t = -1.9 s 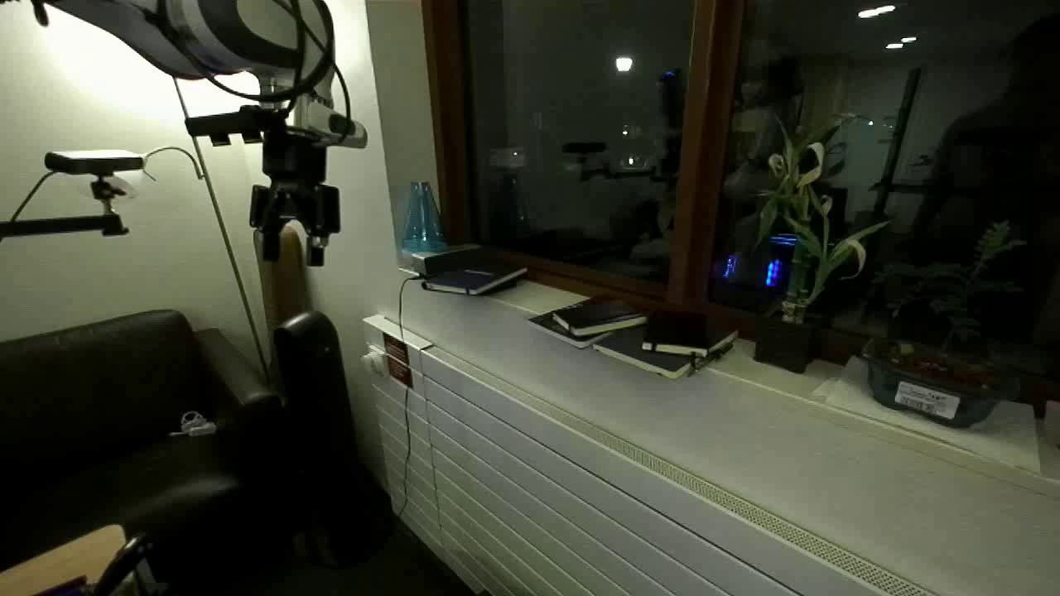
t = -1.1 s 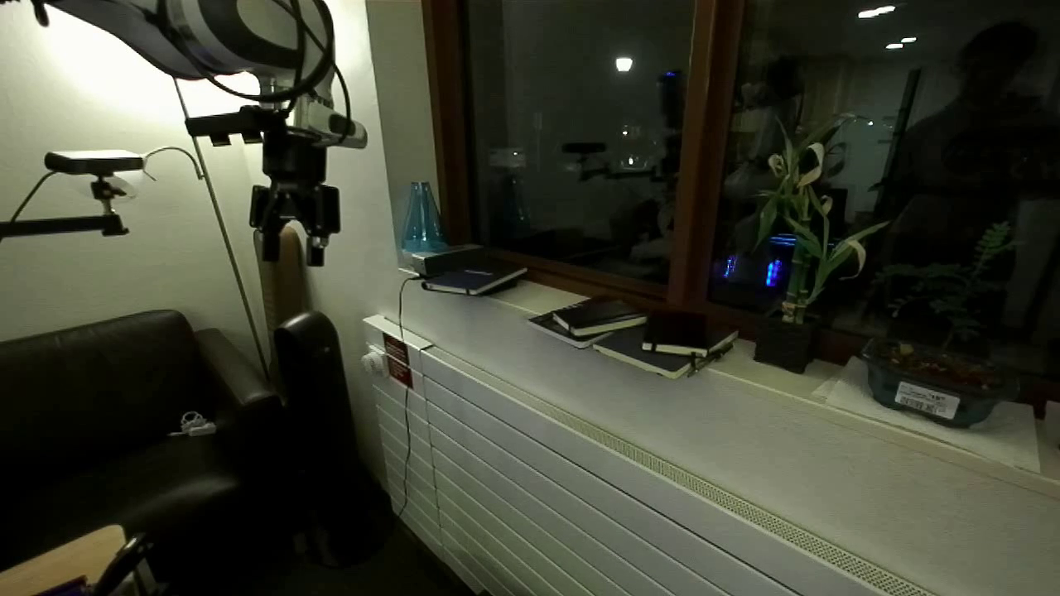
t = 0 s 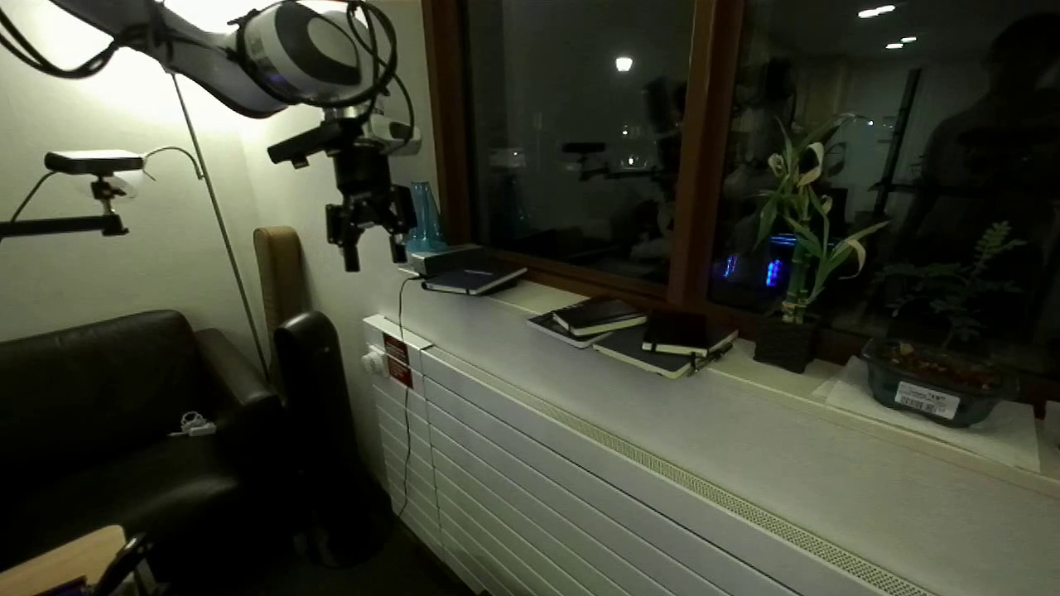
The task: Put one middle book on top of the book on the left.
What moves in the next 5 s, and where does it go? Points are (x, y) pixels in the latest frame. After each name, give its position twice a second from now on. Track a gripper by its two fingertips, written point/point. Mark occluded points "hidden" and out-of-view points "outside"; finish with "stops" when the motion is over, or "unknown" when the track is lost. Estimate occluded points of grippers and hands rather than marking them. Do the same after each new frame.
small black notebook: (600, 315) (600, 315) (600, 315) (600, 315) (600, 315) (599, 315) (597, 315) (595, 316) (585, 303) (562, 283) (552, 275)
thin dark book with white lettering: (581, 323) (581, 323) (581, 323) (581, 323) (581, 323) (581, 323) (579, 322) (576, 321) (571, 301) (553, 276) (543, 267)
gripper: (398, 263)/(356, 272) (467, 258)/(422, 275) (491, 279)/(447, 303) (499, 295)/(459, 325) (532, 298)/(501, 337) (544, 309)/(520, 348) (546, 324)/(535, 344) (541, 323)/(538, 329) (524, 281)/(522, 286) (515, 248)/(512, 252) (509, 239)/(505, 242)

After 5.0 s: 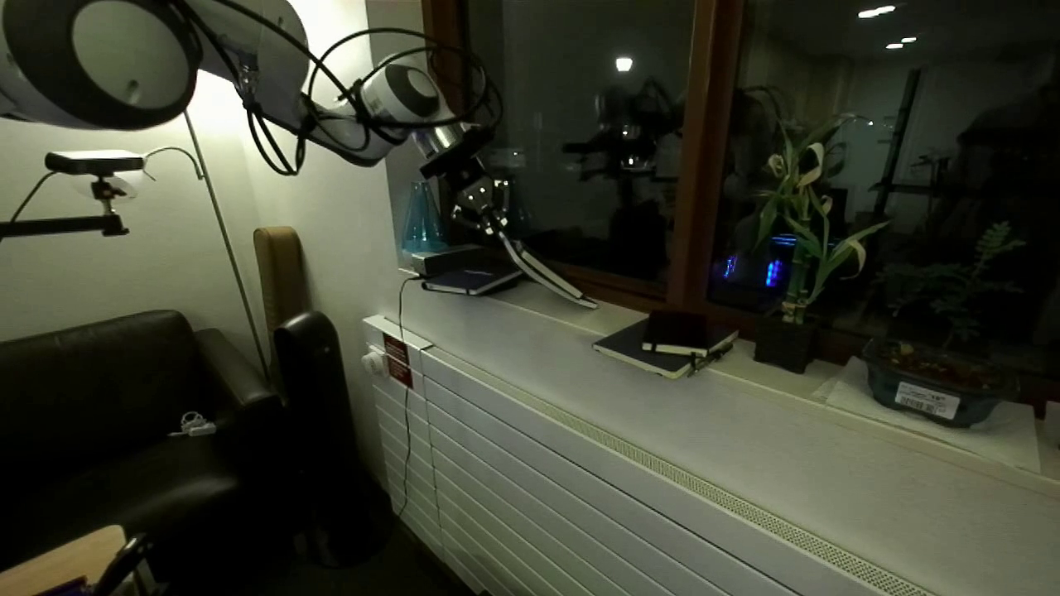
small black notebook: (552, 275) (541, 267) (528, 267) (520, 268) (526, 268) (545, 259) (568, 247) (554, 253) (550, 255) (558, 249) (566, 256)
thin dark book with white lettering: (543, 267) (532, 254) (521, 252) (515, 257) (522, 256) (543, 244) (568, 230) (559, 237) (555, 240) (563, 233) (572, 242)
gripper: (509, 239)/(505, 242) (506, 220)/(502, 223) (504, 203)/(499, 205) (493, 216)/(488, 216) (502, 215)/(498, 215) (529, 199)/(526, 200) (554, 186)/(552, 187) (545, 195)/(542, 196) (539, 198)/(536, 198) (548, 190)/(545, 191) (554, 181)/(552, 183)

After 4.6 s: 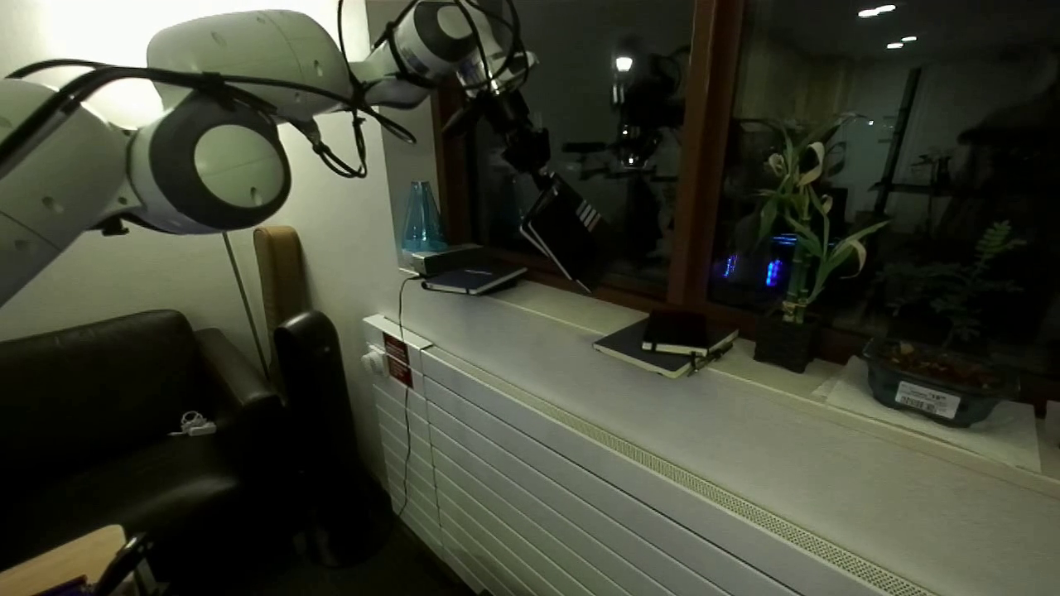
small black notebook: (560, 248) (567, 258) (575, 268) (579, 279) (577, 289) (566, 286) (556, 277) (556, 281) stops
thin dark book with white lettering: (565, 232) (573, 245) (582, 258) (588, 272) (588, 285) (580, 284) stops
gripper: (550, 188)/(547, 189) (555, 180)/(553, 182) (555, 203)/(553, 205) (554, 241)/(553, 244) (550, 261)/(549, 265) (538, 260)/(536, 264) (538, 254)/(536, 258) (546, 245)/(543, 248) (538, 260)/(525, 272) (548, 276)/(513, 296) (553, 276)/(515, 297)

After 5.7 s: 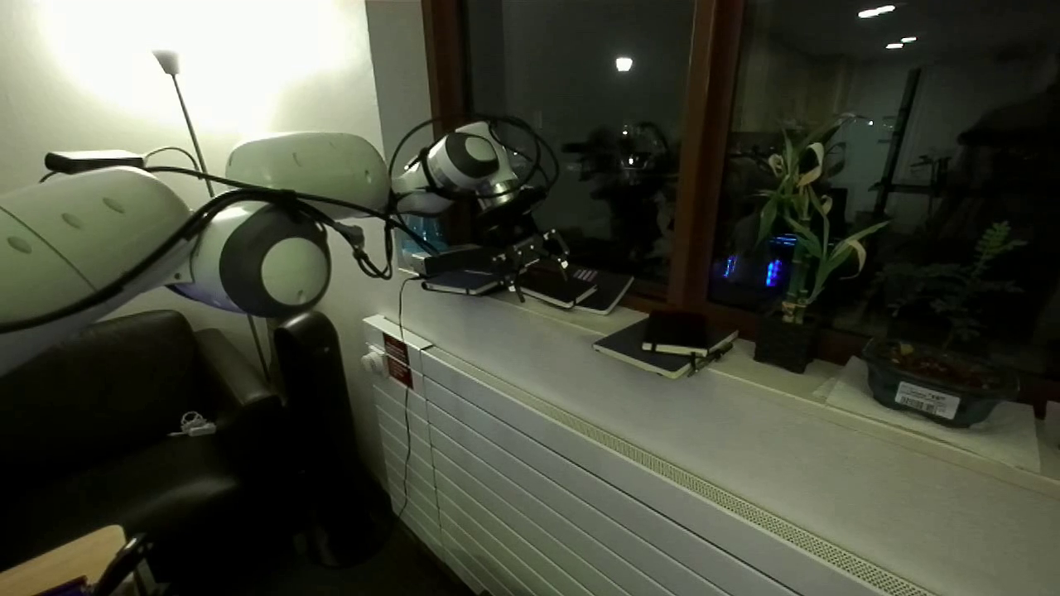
small black notebook: (556, 286) (556, 286) (556, 286) (556, 286) (556, 286) (561, 286) (567, 285) (571, 284) (572, 277) (567, 261) (558, 253)
gripper: (568, 282)/(528, 301) (582, 273)/(543, 294) (579, 273)/(541, 292) (588, 275)/(549, 294) (577, 278)/(539, 296) (574, 285)/(537, 306) (582, 283)/(555, 304) (574, 286)/(560, 297) (571, 281)/(561, 291) (567, 254)/(559, 261) (554, 232)/(546, 239)

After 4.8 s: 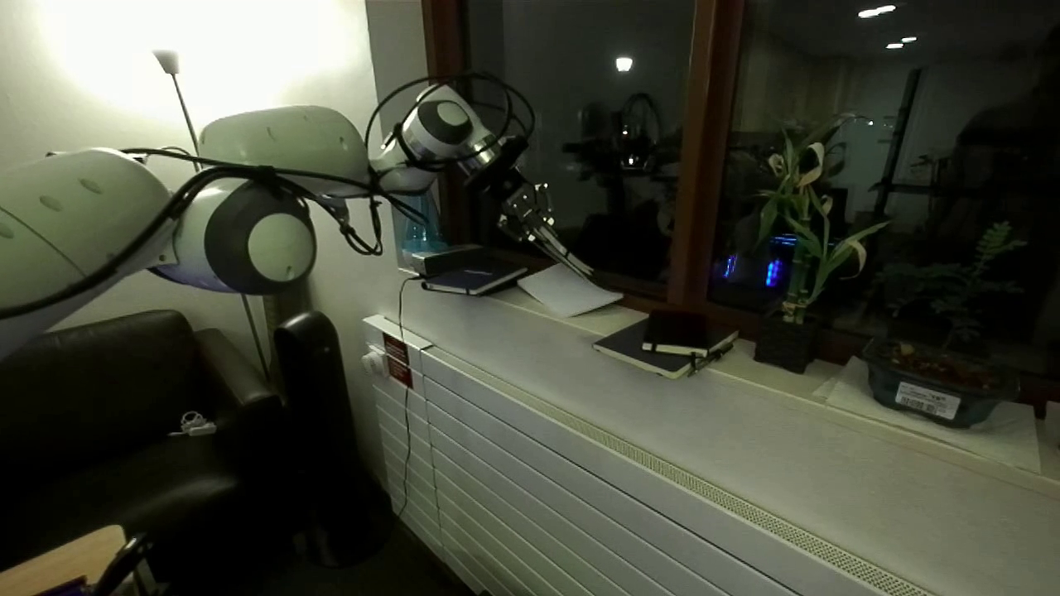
small black notebook: (560, 252) (555, 256) (551, 259) (547, 286) (547, 286) (547, 286) (547, 286) (552, 284) (554, 276) (544, 257) (528, 243)
thin dark book with white lettering: (570, 276) (562, 280) (554, 284) (555, 296) stops
gripper: (559, 237)/(551, 244) (548, 231)/(540, 237) (543, 236)/(535, 242) (534, 249)/(525, 254) (540, 250)/(516, 263) (548, 269)/(509, 289) (552, 282)/(527, 297) (546, 288)/(539, 292) (543, 277)/(541, 279) (536, 246)/(536, 246) (530, 229)/(530, 229)

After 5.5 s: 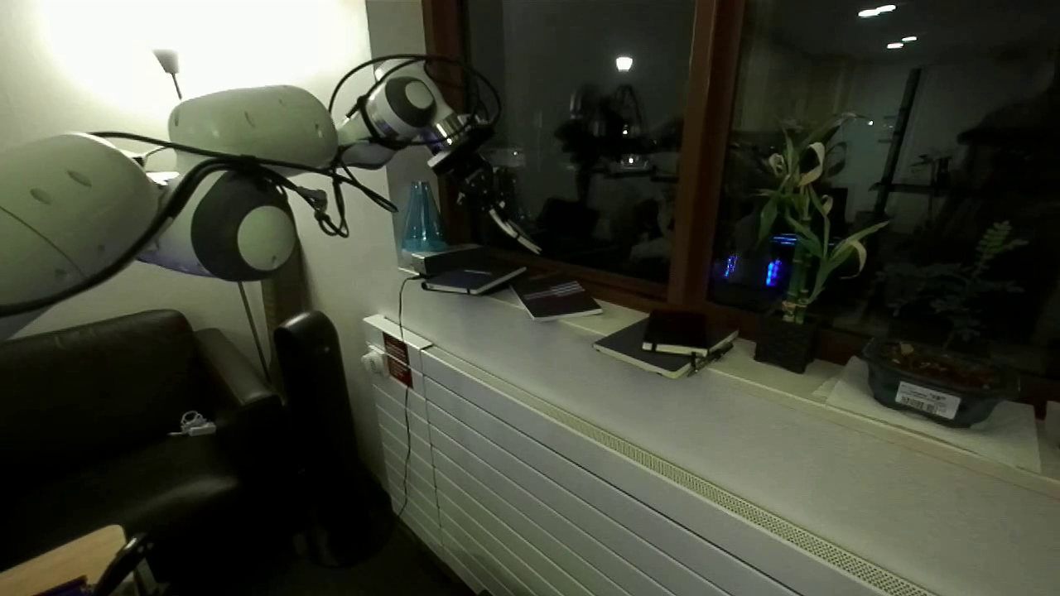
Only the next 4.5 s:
small black notebook: (513, 230) (490, 235) (494, 250) (498, 256) (493, 254) stops
gripper: (508, 220)/(508, 220) (486, 224)/(485, 224) (491, 241)/(490, 242) (495, 249)/(495, 250) (490, 244)/(489, 245) (484, 243)/(483, 244) (493, 240)/(478, 253) (507, 255)/(471, 273) (516, 273)/(475, 287) (534, 288)/(492, 301)

